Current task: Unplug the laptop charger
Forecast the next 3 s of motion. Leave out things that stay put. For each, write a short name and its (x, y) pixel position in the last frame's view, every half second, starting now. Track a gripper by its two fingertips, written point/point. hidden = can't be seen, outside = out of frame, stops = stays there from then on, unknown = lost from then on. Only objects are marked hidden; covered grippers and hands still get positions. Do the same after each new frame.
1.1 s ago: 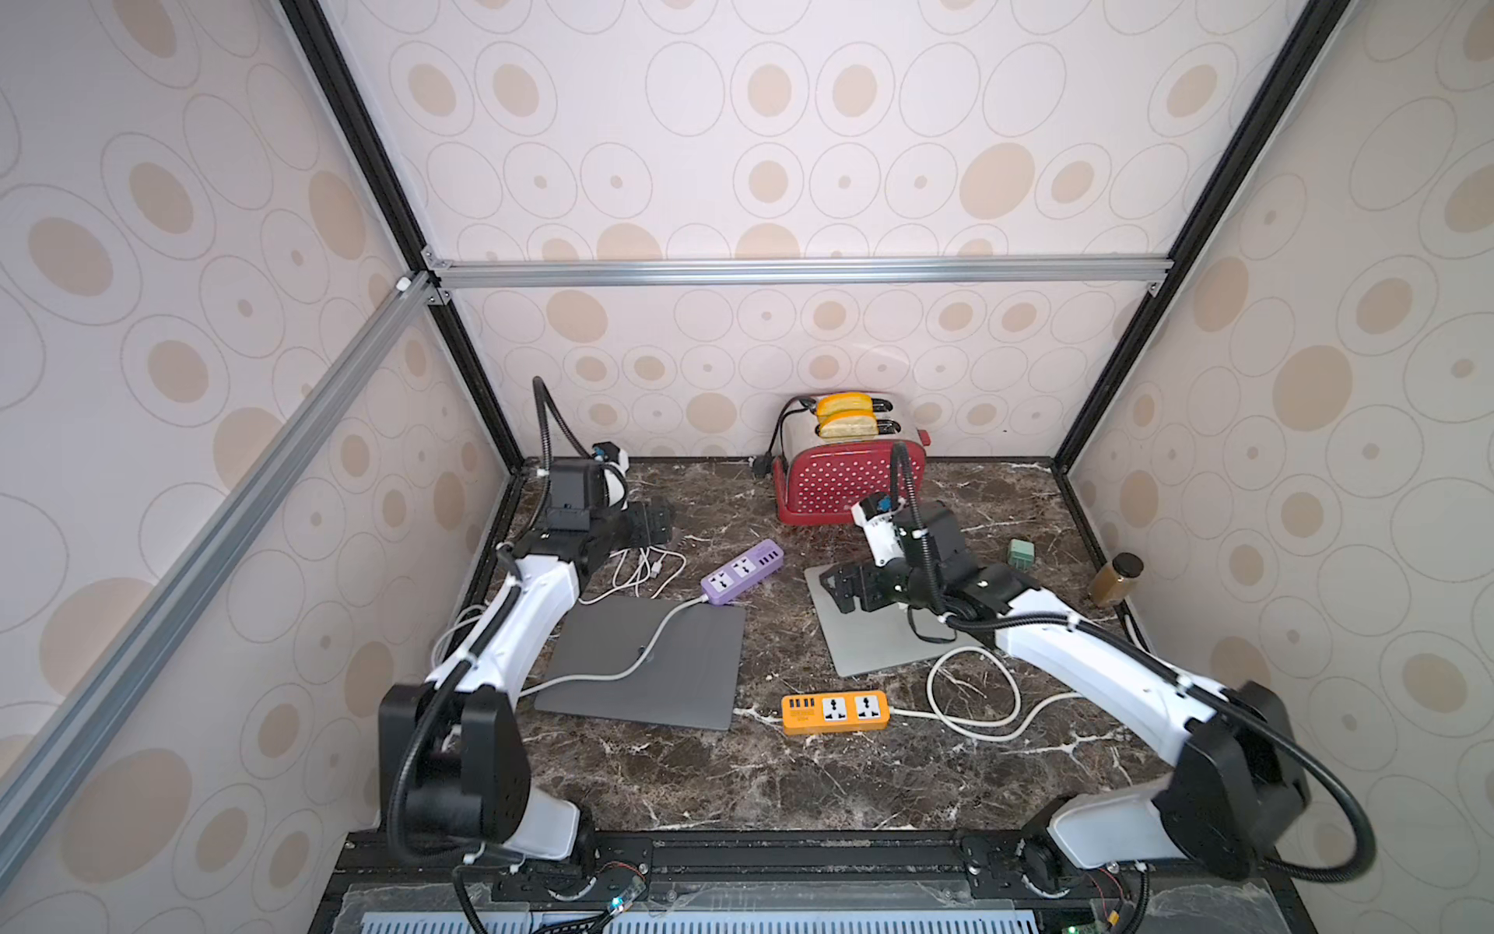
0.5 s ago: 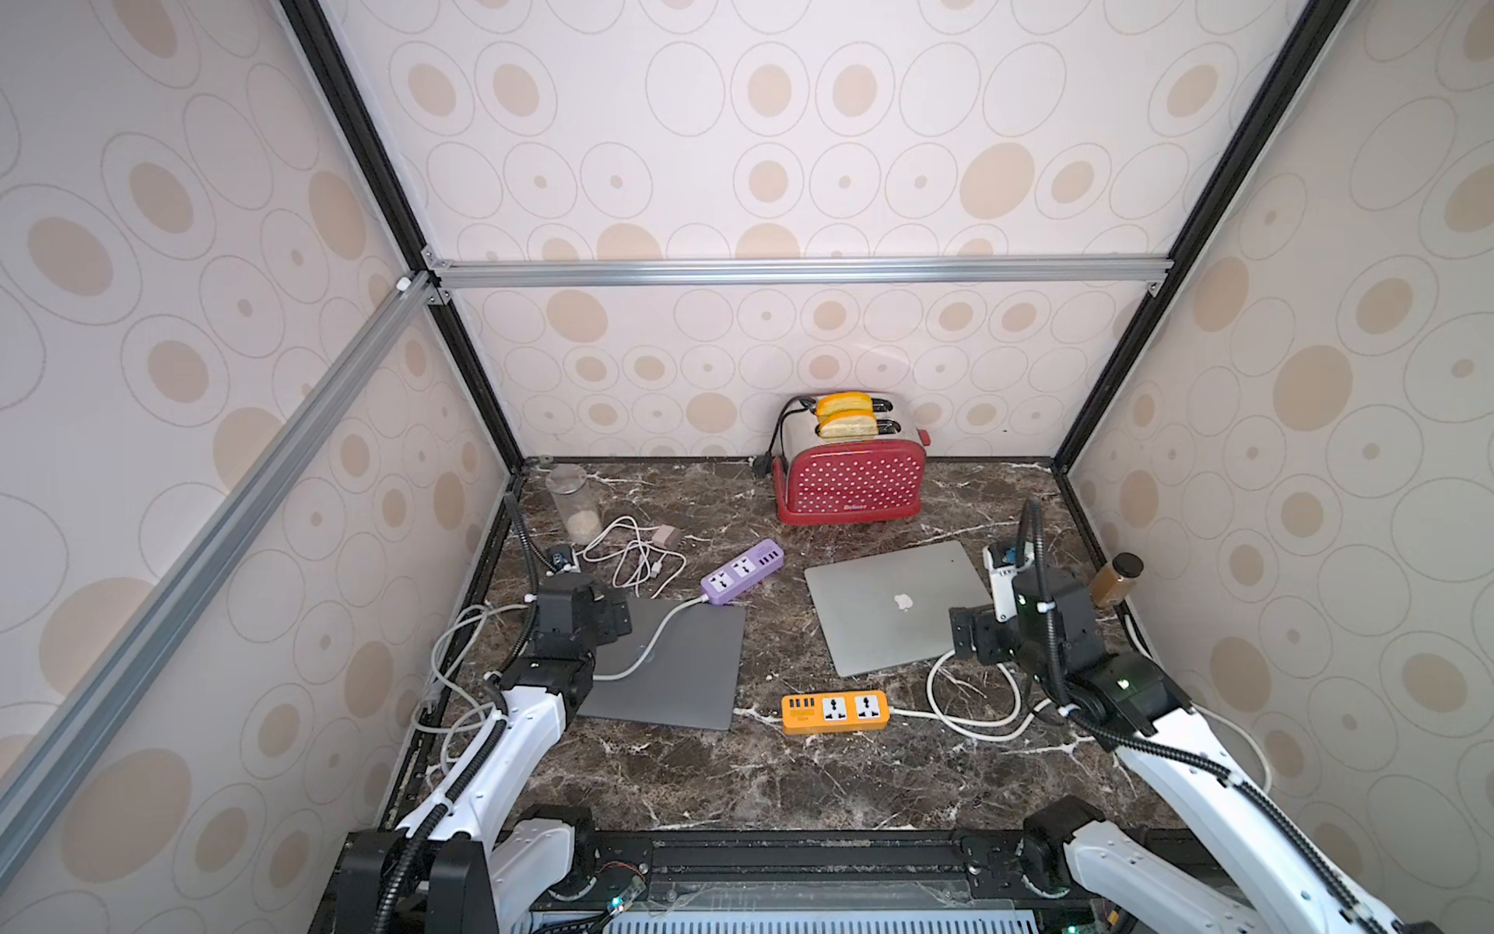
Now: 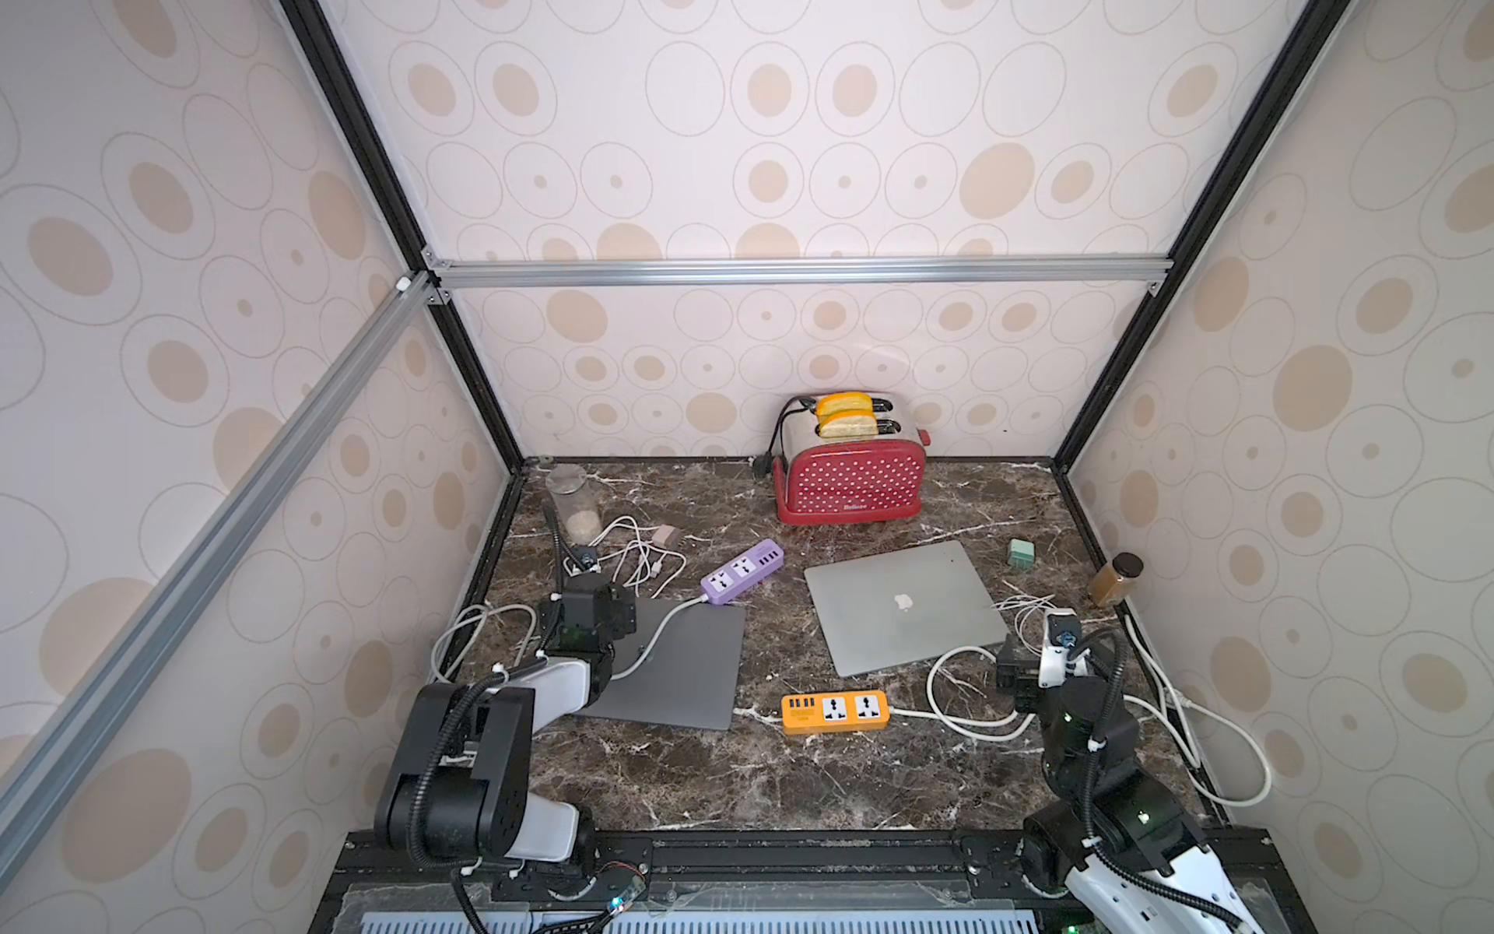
robot's right gripper: (1013, 637)/(1092, 639) (997, 618)/(1064, 617) (971, 599)/(1030, 593) stops

